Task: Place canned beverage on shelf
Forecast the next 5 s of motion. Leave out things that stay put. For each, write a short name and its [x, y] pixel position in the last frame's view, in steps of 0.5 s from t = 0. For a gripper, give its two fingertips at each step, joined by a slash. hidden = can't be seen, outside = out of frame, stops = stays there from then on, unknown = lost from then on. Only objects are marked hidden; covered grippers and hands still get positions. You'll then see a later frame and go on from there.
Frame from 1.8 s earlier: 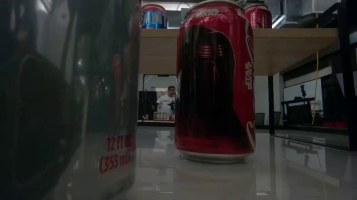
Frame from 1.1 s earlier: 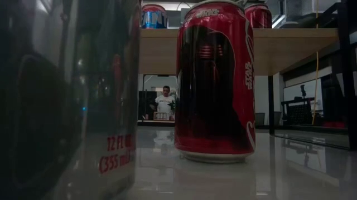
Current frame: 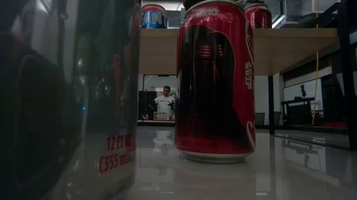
black robot gripper: [241, 8]/[186, 11] outside outside outside outside [254, 11]/[193, 13] [269, 31]/[204, 30] [266, 53]/[202, 50] [259, 57]/[197, 54] [253, 59]/[193, 56] [248, 58]/[189, 56]

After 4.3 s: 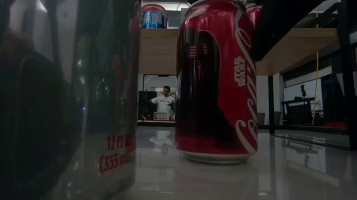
red Star Wars Coca-Cola can: [216, 81] [213, 81] [209, 81] [204, 81] [198, 80] stops
black robot gripper: [255, 60]/[194, 57] [250, 59]/[190, 56] [245, 57]/[186, 56] [239, 56]/[182, 55] [231, 54]/[177, 55] [232, 53]/[177, 54] [234, 53]/[178, 54] [234, 53]/[179, 54] [241, 52]/[178, 53] [225, 48]/[184, 51] [222, 47]/[186, 50]

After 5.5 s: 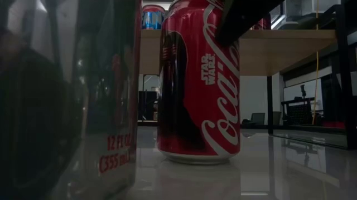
red Star Wars Coca-Cola can: [199, 79] [206, 77] hidden hidden hidden hidden hidden [269, 6] [272, 6] stops

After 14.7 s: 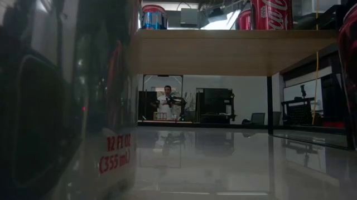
dark red and black soda can: [356, 82] [356, 82] [356, 82] [354, 77] [350, 78] [351, 82] [354, 83] stops

